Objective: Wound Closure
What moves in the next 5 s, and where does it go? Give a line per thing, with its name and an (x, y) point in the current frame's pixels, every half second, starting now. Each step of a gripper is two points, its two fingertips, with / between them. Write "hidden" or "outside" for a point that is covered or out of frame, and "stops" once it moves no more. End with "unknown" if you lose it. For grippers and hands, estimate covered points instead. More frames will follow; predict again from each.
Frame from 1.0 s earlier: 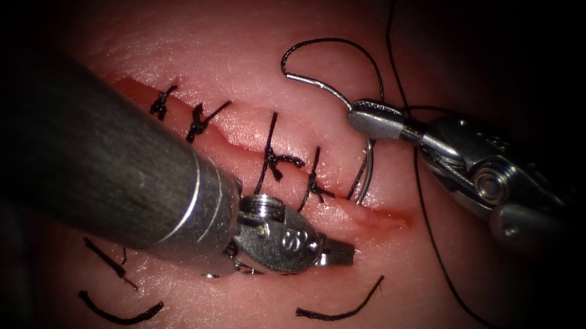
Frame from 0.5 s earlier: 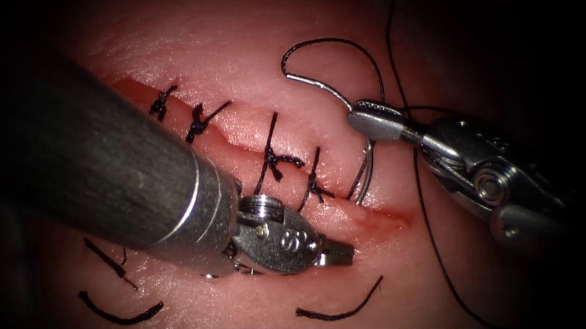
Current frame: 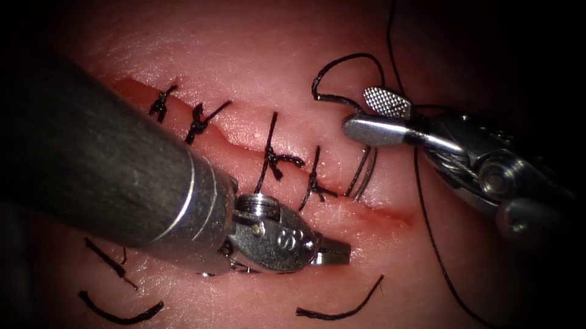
curved suture needle: (364, 139) (366, 142) (367, 145) (368, 150) (368, 151) (363, 152) (358, 154) (354, 155) (358, 153) (360, 150) (358, 147)
left gripper: (350, 247)/(348, 260) (350, 248)/(348, 262) (350, 249)/(348, 263) (349, 252)/(347, 265) (349, 253)/(347, 266) (344, 252)/(342, 266) (338, 251)/(337, 265) (332, 252)/(330, 266) (320, 259)/(319, 273) (314, 266)/(312, 279) (310, 270)/(309, 283)
right gripper: (343, 125)/(365, 92) (328, 127)/(362, 86) (313, 129)/(358, 80) (326, 144)/(372, 92) (332, 124)/(357, 96) (331, 127)/(350, 101) (330, 129)/(343, 106) (330, 129)/(338, 109) (338, 120)/(345, 103) (342, 108)/(348, 92) (340, 98)/(346, 83)

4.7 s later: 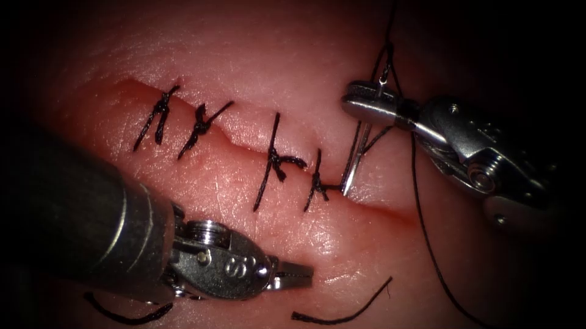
curved suture needle: (360, 148) (357, 146) (353, 145) (347, 147) (341, 151) (336, 161) (332, 191) (329, 224) (331, 221) (335, 199) (339, 191)
black suture thread: (403, 120) (402, 118) (400, 116) (397, 116) (394, 117) (392, 119) (392, 125) (392, 129) (394, 124) (398, 117) (401, 118)
left gripper: (312, 270)/(311, 282) (309, 270)/(308, 283) (306, 270)/(304, 283) (306, 270)/(304, 285) (308, 271)/(306, 286) (308, 274)/(306, 288) (305, 282)/(303, 293) (301, 284)/(299, 296) (299, 277)/(297, 289) (299, 267)/(297, 280) (299, 269)/(297, 282)
right gripper: (342, 101)/(349, 87) (339, 95)/(345, 80) (336, 89)/(341, 74) (328, 91)/(332, 76) (319, 95)/(321, 81) (310, 101)/(314, 88) (305, 135)/(307, 123) (302, 174)/(304, 163) (311, 184)/(315, 163) (325, 169)/(332, 134) (330, 136)/(338, 109)

